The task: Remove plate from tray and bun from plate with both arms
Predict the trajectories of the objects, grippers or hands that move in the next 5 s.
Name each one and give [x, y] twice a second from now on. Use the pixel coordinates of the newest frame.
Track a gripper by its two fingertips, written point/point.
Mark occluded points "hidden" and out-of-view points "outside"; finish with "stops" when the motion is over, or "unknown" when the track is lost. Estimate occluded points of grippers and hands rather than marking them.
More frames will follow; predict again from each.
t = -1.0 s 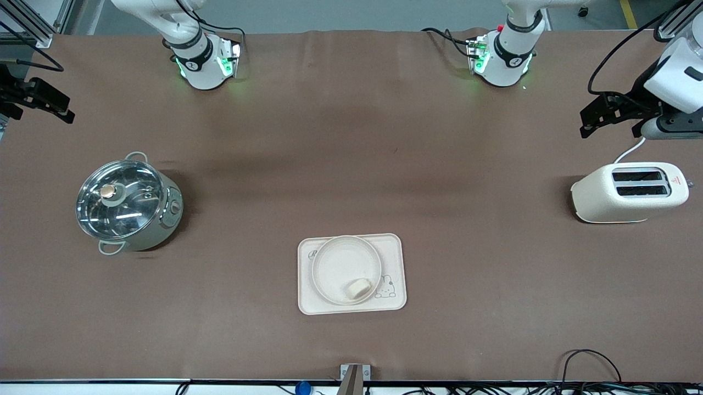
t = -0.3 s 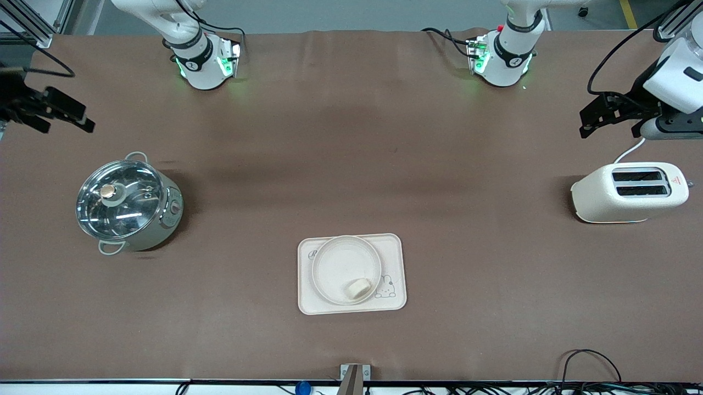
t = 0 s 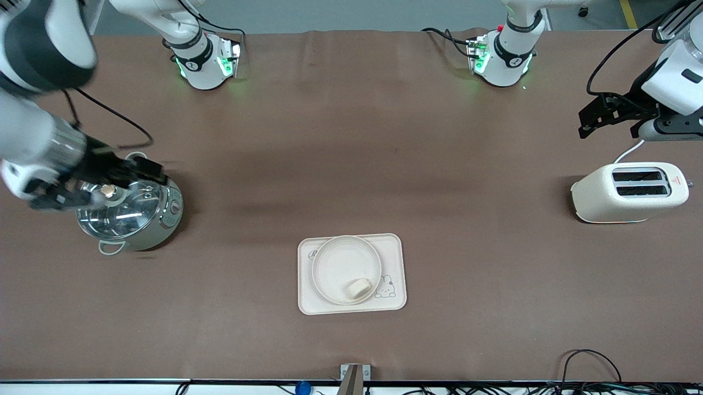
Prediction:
round cream plate: [347, 269] [347, 269] [347, 269] [347, 269] [347, 269] [347, 269] [347, 267] [347, 263] [340, 209] [340, 191] [347, 192]
small white bun: [358, 289] [358, 289] [358, 289] [358, 289] [358, 289] [358, 289] [358, 287] [359, 283] [354, 227] [356, 205] [360, 204]
robot's left gripper: [583, 135]/[630, 134] [582, 136]/[630, 135] [580, 137]/[627, 136] [574, 141]/[620, 141] [569, 141]/[615, 141] [566, 141]/[612, 142] [564, 142]/[610, 142] [563, 142]/[609, 143] [526, 145]/[569, 141] [448, 173]/[484, 162] [398, 194]/[428, 178]
robot's right gripper: [129, 184]/[164, 181] [233, 223]/[263, 225] [297, 240]/[324, 244] [309, 256]/[329, 260] [308, 261]/[324, 264] [310, 262]/[321, 264] [315, 266]/[316, 266] [314, 263]/[315, 263] [308, 209]/[309, 209] [309, 193]/[310, 193] [315, 195]/[317, 194]

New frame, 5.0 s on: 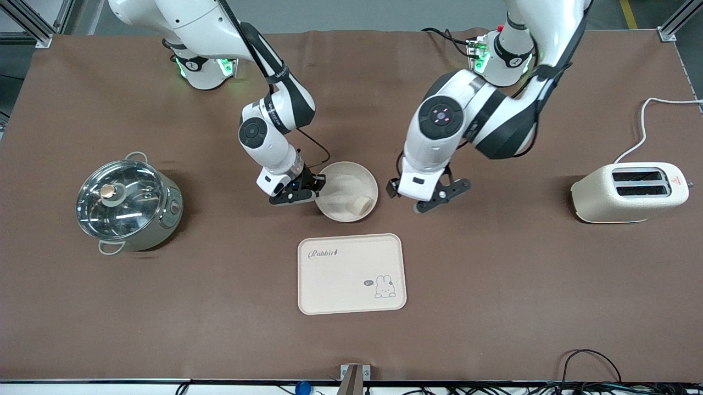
small white bun: [360, 204] hidden hidden hidden hidden hidden hidden [485, 250] stops
robot's left gripper: [398, 194]/[428, 178] [368, 198]/[391, 179] [350, 207]/[368, 188] [353, 212]/[366, 197] [358, 212]/[363, 206] [419, 234]/[423, 228] [493, 251]/[497, 244] [488, 259]/[499, 239] [490, 260]/[512, 236] [556, 233]/[596, 215] [578, 178]/[626, 169]
robot's right gripper: [315, 195]/[317, 194] [294, 202]/[313, 201] [210, 212]/[239, 213] [85, 187]/[124, 188] [29, 122]/[77, 123] [41, 129]/[88, 130] [34, 125]/[81, 127] [26, 125]/[73, 128] stops

